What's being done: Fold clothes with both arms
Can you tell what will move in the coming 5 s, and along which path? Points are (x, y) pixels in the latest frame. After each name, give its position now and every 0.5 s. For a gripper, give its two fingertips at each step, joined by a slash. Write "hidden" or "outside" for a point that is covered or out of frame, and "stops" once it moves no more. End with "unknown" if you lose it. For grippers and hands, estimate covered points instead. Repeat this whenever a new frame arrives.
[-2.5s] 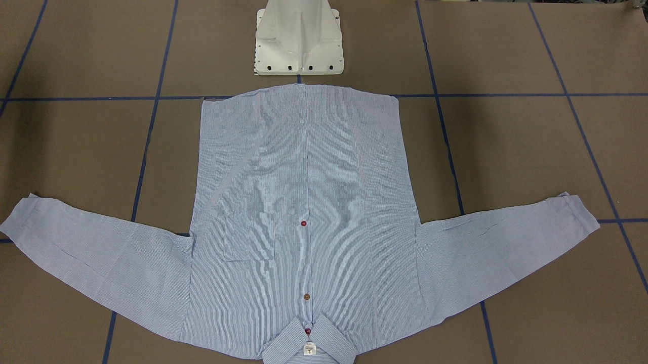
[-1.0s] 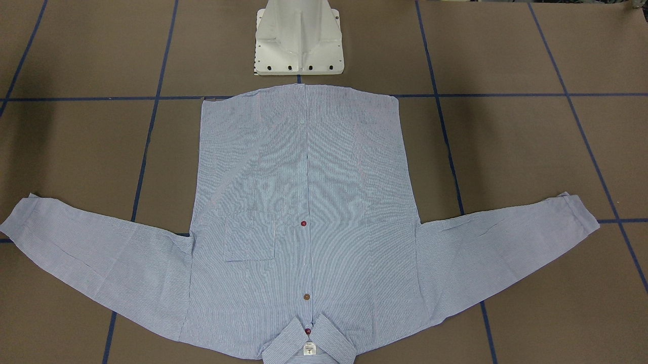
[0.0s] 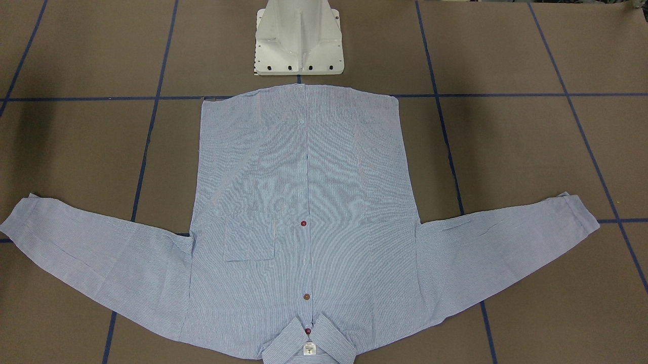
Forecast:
light blue striped shirt: (303, 231) (303, 231) (303, 231) (303, 231) (303, 231) (303, 231) (311, 231) (320, 231) (329, 230) (331, 230) (334, 229)
robot's right gripper: outside (9, 204)/outside (34, 209)/(15, 200) (35, 205)/(17, 195) (35, 202)/(24, 195) (38, 197)/(37, 196) (77, 197)/(76, 197) (193, 222)/(192, 222) (286, 233)/(285, 233) (346, 223)/(345, 223) (360, 226)/(354, 225)

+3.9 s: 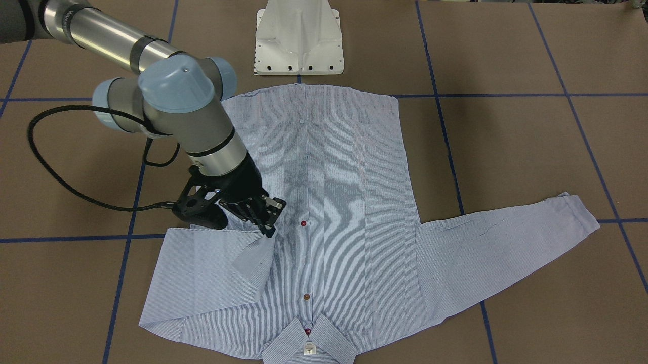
robot's left gripper: outside outside outside outside outside outside/(631, 159) (597, 194)/(570, 191) (586, 200)/(562, 198) (584, 200)/(565, 199) (576, 199)/(565, 199) (554, 203)/(554, 203)
robot's right gripper: (267, 234)/(266, 234) (339, 223)/(338, 223) (357, 225)/(355, 225) (388, 216)/(361, 213) (391, 219)/(351, 214) (331, 225)/(294, 219) (280, 217)/(248, 210) (271, 218)/(239, 211) (270, 220)/(238, 212) (262, 223)/(231, 215) (242, 233)/(212, 222)

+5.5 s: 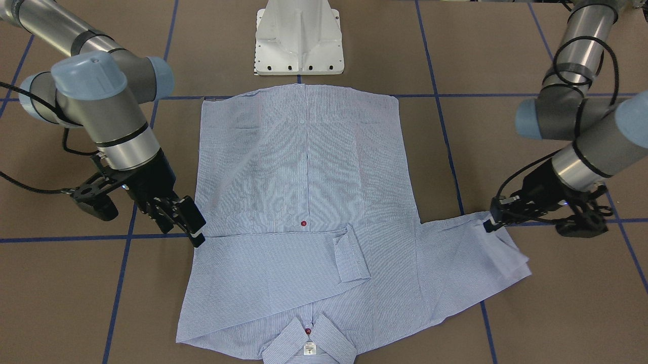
light blue striped shirt: (328, 229) (316, 226) (307, 223) stops
robot's left gripper: (487, 228)/(487, 228) (355, 223)/(355, 223) (277, 220)/(276, 220) (255, 211)/(254, 211) (258, 200)/(227, 199) (313, 177)/(279, 172) (365, 172)/(334, 166) (377, 172)/(347, 166) stops
robot's right gripper: (201, 244)/(172, 231) (138, 251)/(107, 239) (114, 248)/(84, 236) (102, 248)/(73, 236) (97, 236)/(69, 224) (150, 181)/(127, 171) (190, 134)/(170, 125) (203, 113)/(184, 102) (212, 104)/(193, 93) stops

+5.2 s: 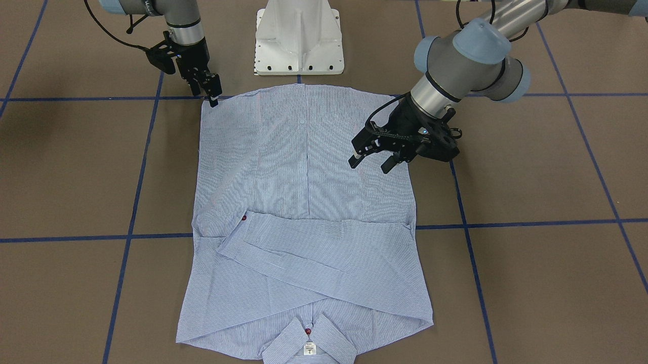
robot's left gripper: (381, 172)/(351, 167) (381, 172)/(352, 167) (381, 171)/(351, 167) (402, 158)/(375, 155) (416, 126)/(392, 129) (401, 108)/(380, 113) (399, 103)/(380, 109) (401, 104)/(384, 109) (398, 104)/(386, 108) (392, 105)/(391, 105) (384, 89)/(384, 90)
robot's right gripper: (214, 106)/(198, 96) (213, 108)/(199, 99) (206, 107)/(206, 107) (210, 109)/(209, 109) (209, 109)/(209, 109) (209, 109)/(209, 109) (210, 109)/(210, 109) (210, 109)/(210, 109) (211, 109)/(210, 109) (212, 109)/(212, 108) (212, 102)/(212, 102)

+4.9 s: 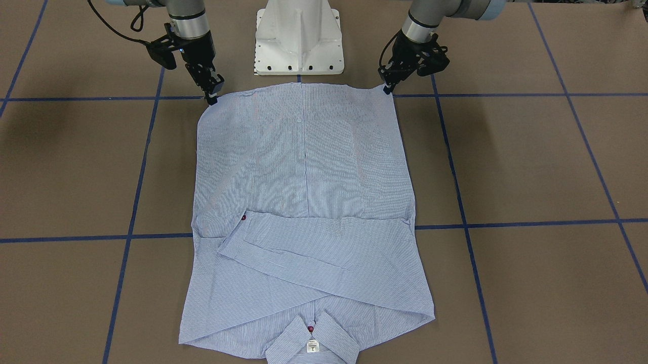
light blue striped shirt: (306, 220) (307, 210) (310, 197) (312, 188) (312, 205) (313, 221) (313, 232) (313, 241) (313, 245) stops
robot's left gripper: (386, 94)/(386, 94) (389, 70)/(389, 70) (401, 52)/(401, 52) (410, 78)/(410, 78) (427, 119)/(426, 119) (425, 141)/(425, 141) (429, 155)/(429, 155) (439, 203)/(439, 203) (442, 238)/(442, 238) (437, 262)/(436, 262) (444, 277)/(443, 277)
robot's right gripper: (213, 104)/(213, 104) (208, 84)/(208, 84) (208, 55)/(207, 55) (206, 61)/(206, 61) (201, 86)/(201, 86) (194, 117)/(194, 117) (193, 121)/(192, 121) (177, 179)/(177, 179) (178, 227)/(178, 227) (187, 251)/(187, 251) (190, 269)/(190, 269)

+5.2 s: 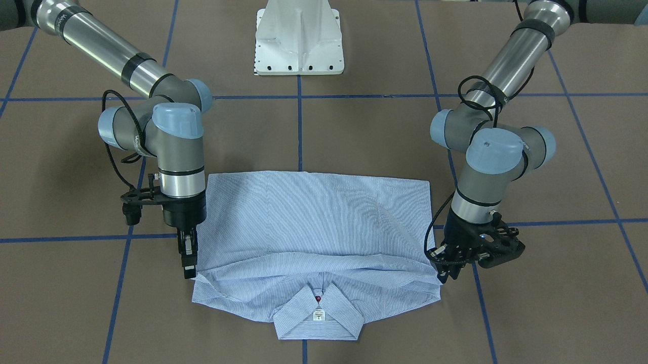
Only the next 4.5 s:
light blue striped shirt: (317, 248) (317, 248) (317, 248) (317, 248) (317, 248) (314, 245) (307, 238) (287, 191) (270, 149) (264, 133)
robot's left gripper: (449, 278)/(444, 280) (479, 288)/(464, 293) (486, 284)/(471, 288) (489, 264)/(475, 268) (491, 255)/(475, 258) (491, 253)/(476, 256) (492, 252)/(476, 255) (473, 239)/(458, 241) (442, 204)/(428, 205) (407, 159)/(391, 160)
robot's right gripper: (190, 277)/(190, 276) (181, 308)/(182, 289) (205, 245)/(202, 226) (211, 192)/(205, 177) (216, 189)/(209, 174) (217, 189)/(211, 177) (212, 174)/(212, 174) (217, 96)/(217, 96) (227, 22)/(226, 21) (224, 46)/(208, 29)

